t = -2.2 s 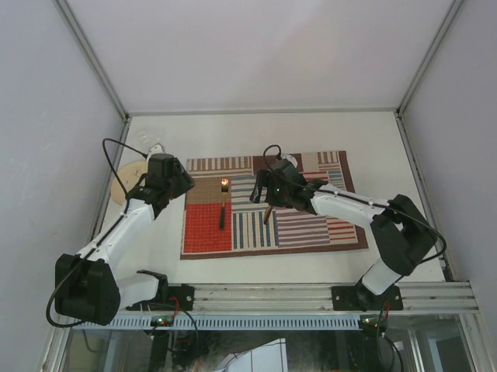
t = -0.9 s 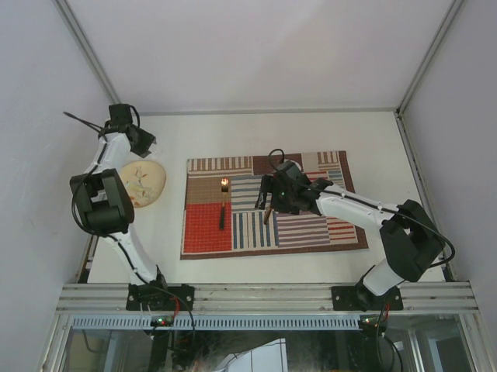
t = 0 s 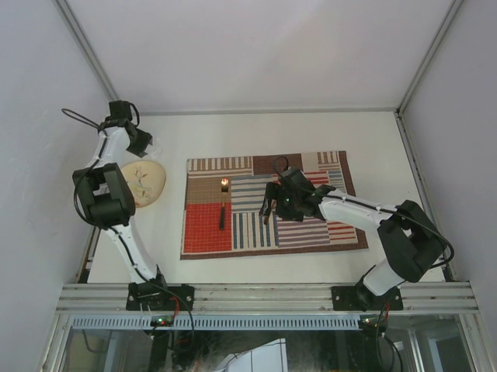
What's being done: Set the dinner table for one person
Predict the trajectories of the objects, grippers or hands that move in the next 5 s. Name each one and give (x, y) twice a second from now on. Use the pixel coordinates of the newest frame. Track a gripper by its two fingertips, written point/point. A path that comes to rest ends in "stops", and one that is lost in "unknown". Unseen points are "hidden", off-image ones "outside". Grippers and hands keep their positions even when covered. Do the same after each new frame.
clear plastic cup: (151, 143) (151, 143) (151, 143) (151, 143) (151, 143) (152, 143) (154, 142) (154, 141) (168, 142) (189, 151) (209, 161)
robot's left gripper: (146, 153)/(150, 146) (147, 157)/(151, 149) (147, 154)/(151, 146) (146, 152)/(149, 144) (145, 154)/(148, 146) (145, 150)/(148, 142) (148, 147)/(149, 147) (150, 145)/(150, 145) (162, 144)/(162, 144) (179, 136)/(179, 136) (200, 165)/(200, 165)

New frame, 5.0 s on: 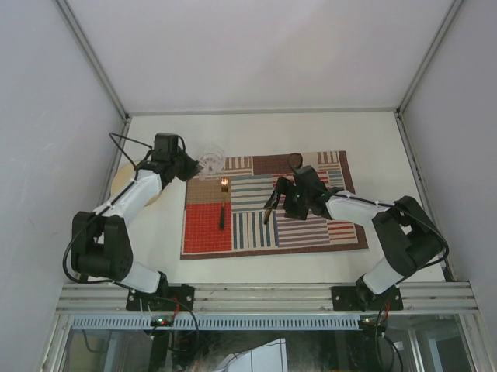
clear plastic cup: (210, 161) (208, 174) (205, 187) (203, 197) stops
robot's left gripper: (201, 168)/(201, 168) (196, 188)/(196, 188) (193, 202)/(193, 202) (194, 205)/(196, 203) (190, 207)/(199, 199) (182, 198)/(192, 190) (183, 199)/(193, 192) (185, 203)/(195, 196) (187, 205)/(196, 199) stops
robot's right gripper: (265, 207)/(284, 214) (271, 202)/(290, 210) (271, 202)/(290, 210) (271, 203)/(289, 211) (269, 204)/(288, 211) (257, 191)/(279, 194) (264, 207)/(286, 211) (262, 206)/(284, 211) (266, 200)/(288, 205) (263, 198)/(288, 203) (244, 202)/(269, 195)

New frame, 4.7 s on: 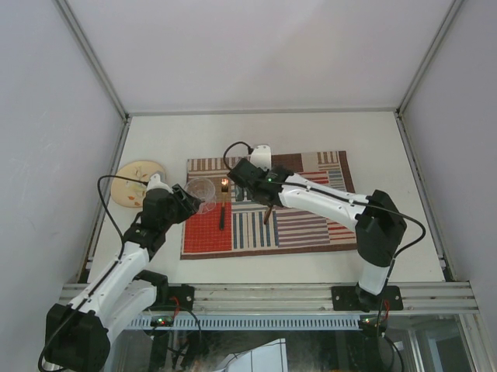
robot's right gripper: (247, 191)/(274, 190) (245, 197)/(269, 192) (257, 197)/(280, 199) (258, 204)/(281, 206) (261, 200)/(281, 203) (264, 200)/(281, 203) (268, 202)/(279, 203) (274, 202)/(277, 203) (275, 203)/(275, 203) (291, 204)/(291, 204) (289, 205)/(299, 206)

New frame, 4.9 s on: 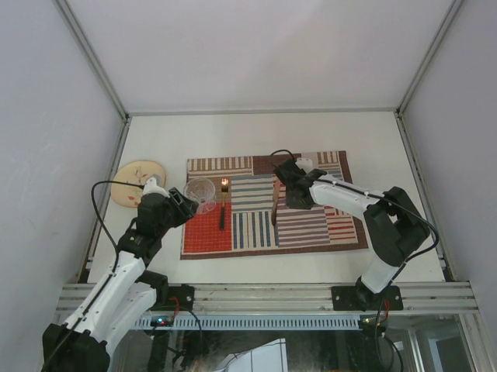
clear plastic cup: (202, 195) (202, 195) (202, 195) (202, 194) (203, 194) (203, 194) (208, 188) (236, 164) (277, 178) (296, 190) (307, 197)
robot's left gripper: (186, 209)/(196, 203) (186, 212)/(197, 206) (186, 203)/(196, 197) (188, 199)/(199, 192) (187, 200)/(197, 193) (187, 202)/(197, 195) (197, 190)/(197, 190) (223, 165)/(223, 165) (268, 177)/(268, 177) (295, 187)/(295, 187) (298, 193)/(298, 193)
robot's right gripper: (293, 206)/(300, 207) (277, 198)/(289, 198) (269, 193)/(281, 193) (270, 195)/(282, 195) (270, 194)/(282, 194) (272, 193)/(284, 193) (276, 197)/(288, 197) (292, 199)/(304, 200) (320, 190)/(332, 194) (325, 190)/(337, 194) (327, 187)/(339, 192)

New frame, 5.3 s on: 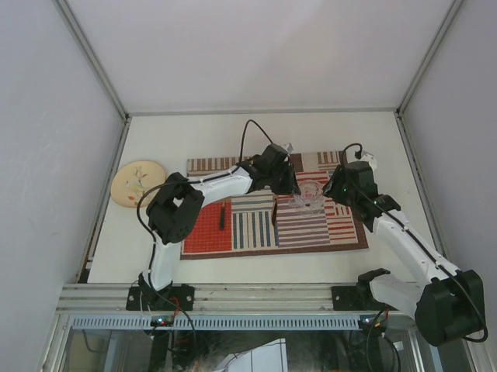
clear plastic cup: (308, 198) (308, 198) (308, 198) (308, 198) (308, 197) (315, 185) (322, 173) (323, 166) (320, 162) (316, 159) (315, 157)
robot's left gripper: (296, 194)/(300, 194) (294, 194)/(302, 193) (289, 180)/(298, 180) (243, 180)/(252, 179) (202, 183)/(211, 180) (184, 192)/(192, 187) (176, 191)/(184, 186) (174, 193)/(182, 187) (177, 195)/(185, 190) (179, 198)/(187, 193) (181, 197)/(189, 192)
robot's right gripper: (326, 188)/(337, 192) (324, 188)/(336, 193) (320, 191)/(332, 195) (318, 195)/(330, 199) (320, 195)/(323, 196) (322, 189)/(323, 189) (337, 168)/(337, 168) (339, 163)/(340, 163) (336, 159)/(336, 159) (329, 156)/(329, 157) (320, 164)/(332, 170)

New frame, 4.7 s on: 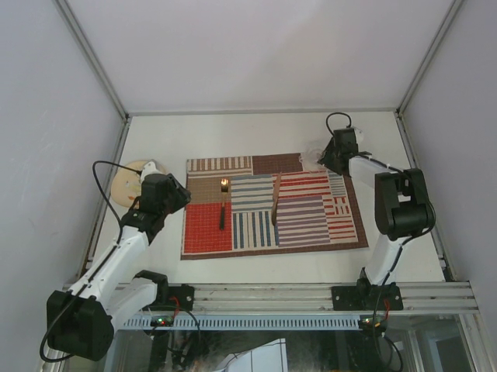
robot's right gripper: (321, 161)/(331, 167) (321, 158)/(334, 165) (308, 155)/(321, 160) (275, 177)/(287, 178) (275, 200)/(286, 199) (272, 206)/(282, 205) (268, 206)/(278, 205) (275, 205)/(276, 204) (275, 203)/(276, 203) (273, 203)/(277, 203) (271, 204)/(276, 204)

